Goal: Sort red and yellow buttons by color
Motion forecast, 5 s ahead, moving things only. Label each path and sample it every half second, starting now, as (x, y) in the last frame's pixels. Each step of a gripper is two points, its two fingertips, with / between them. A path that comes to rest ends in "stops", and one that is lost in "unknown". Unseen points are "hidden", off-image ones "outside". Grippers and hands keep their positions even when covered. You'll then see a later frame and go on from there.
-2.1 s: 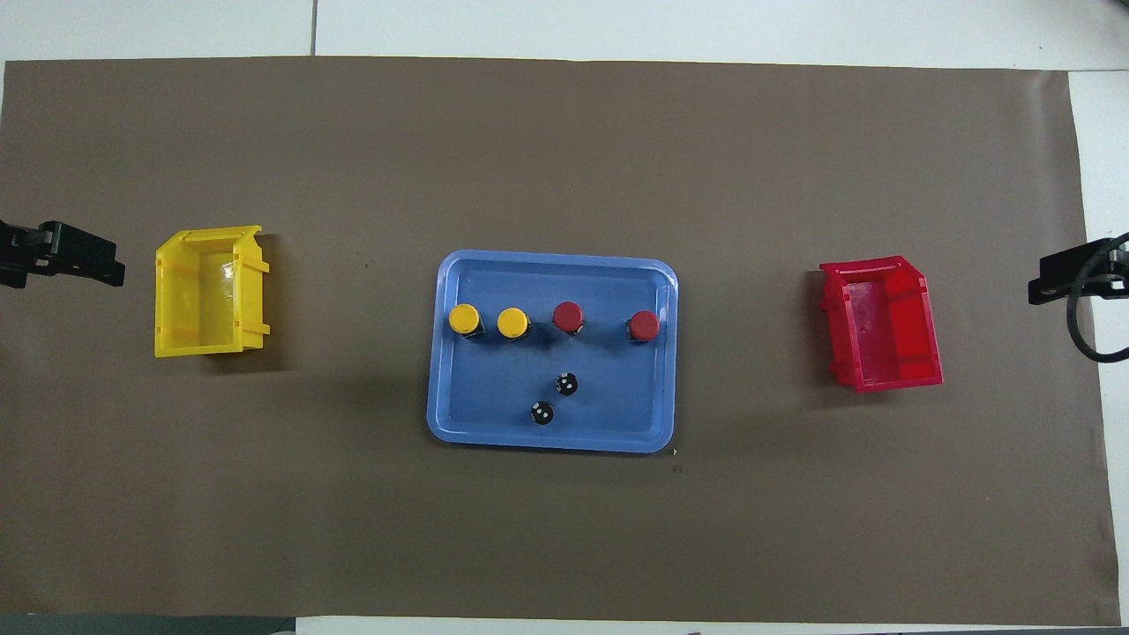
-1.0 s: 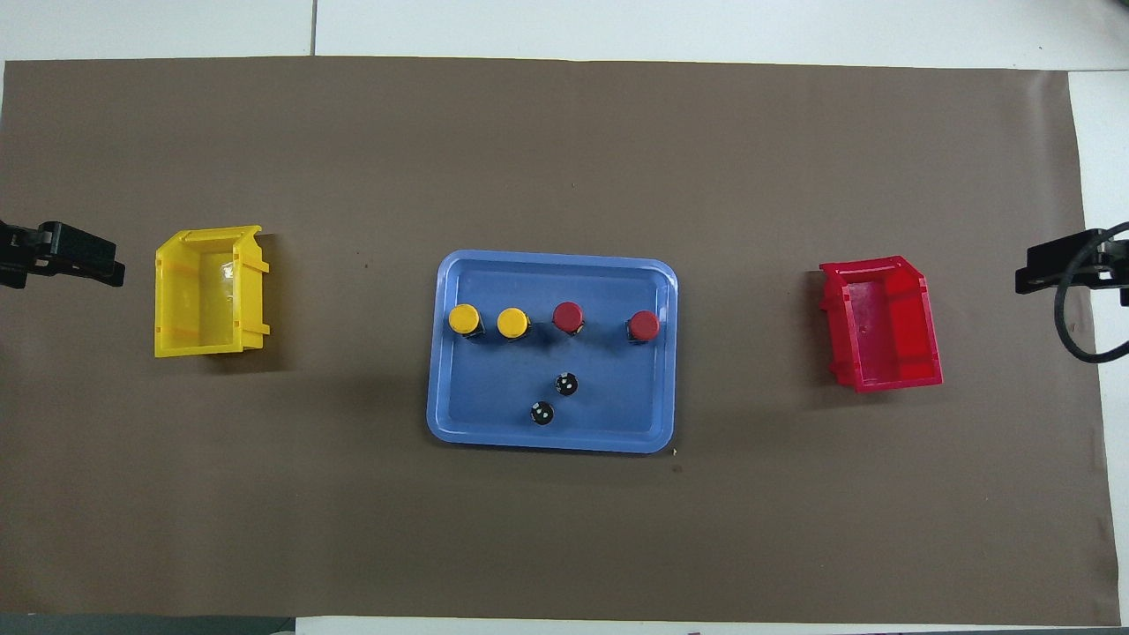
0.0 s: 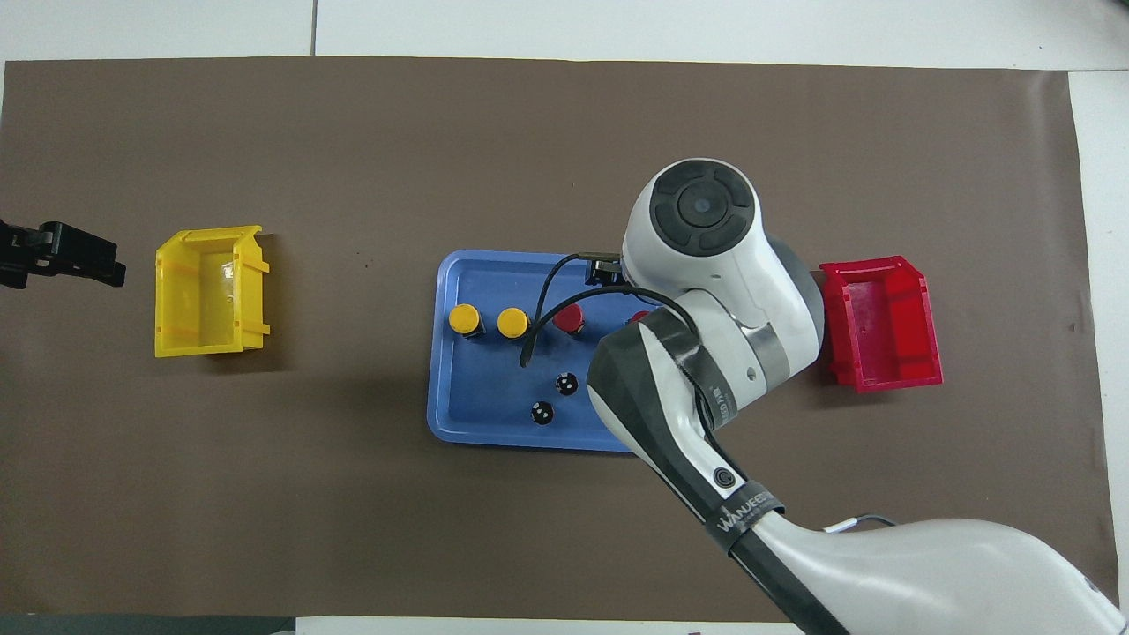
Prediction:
red button: (644, 326) hidden hidden hidden (746, 291) hidden hidden hidden hidden hidden hidden
yellow button: (466, 319) (466, 319) (466, 319) (466, 319) (466, 319) (466, 319) (466, 319) hidden (332, 309) (201, 308) (188, 313)
robot's left gripper: (112, 274)/(20, 277) (112, 274)/(20, 277) (112, 274)/(20, 277) (156, 276)/(64, 273) (335, 256)/(251, 270) (458, 304)/(399, 316) (489, 308)/(434, 319) (481, 314)/(453, 321) (342, 286)/(307, 293) (160, 293)/(128, 297) (206, 309)/(176, 312)
robot's right gripper: (685, 290)/(615, 282) (684, 318)/(621, 313) (675, 320)/(626, 318) (662, 320)/(634, 319) (721, 282)/(690, 284) (890, 284)/(855, 288) (920, 309)/(888, 313) (939, 340)/(908, 345) (915, 343)/(886, 348) (907, 344)/(878, 349) (906, 352)/(876, 357)

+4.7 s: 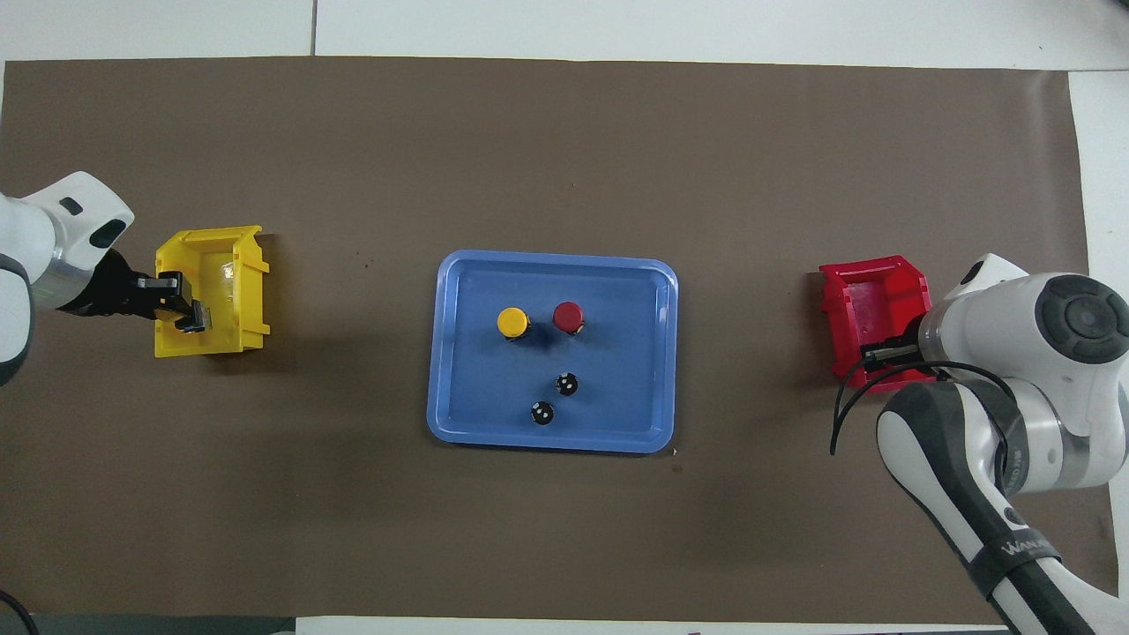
red button: (568, 317) (568, 317) (568, 317) (568, 317) (568, 317) hidden hidden hidden (744, 252) hidden hidden
yellow button: (182, 314) (195, 313) (205, 312) (205, 312) (205, 312) (205, 312) (205, 312) (205, 312) hidden (205, 312) (205, 312)
robot's left gripper: (186, 306)/(155, 309) (213, 309)/(184, 312) (214, 300)/(165, 305) (207, 271)/(133, 280) (308, 283)/(228, 293) (293, 275)/(212, 287) (280, 271)/(199, 285) (292, 258)/(211, 277) (468, 269)/(399, 290) (548, 320)/(489, 336) (519, 309)/(496, 317)
robot's right gripper: (905, 349)/(876, 353) (914, 350)/(877, 357) (950, 311)/(898, 321) (783, 248)/(729, 247) (618, 279)/(570, 274) (591, 306)/(544, 301) (594, 319)/(549, 316) (587, 316)/(559, 314) (746, 245)/(711, 243) (916, 244)/(881, 246) (917, 288)/(886, 291)

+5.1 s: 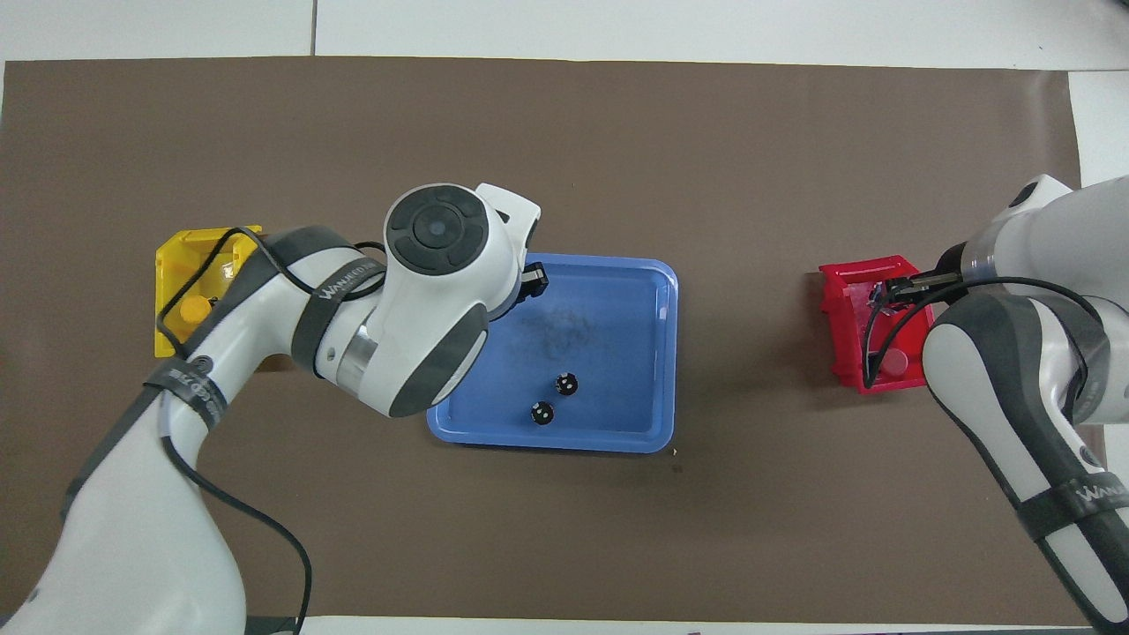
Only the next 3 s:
yellow button: hidden hidden (169, 240) (195, 250) (197, 255) (199, 263) (198, 266)
robot's left gripper: (507, 299)/(484, 308) (269, 246)/(241, 253) (181, 252)/(155, 254) (197, 257)/(172, 258) (204, 259)/(180, 261) (219, 259)/(167, 262) (182, 250)/(109, 254)
robot's right gripper: (923, 293)/(892, 297) (909, 304)/(880, 308) (895, 309)/(867, 313) (912, 300)/(860, 306) (1002, 258)/(921, 268) outside/(1056, 270) outside/(1095, 280)

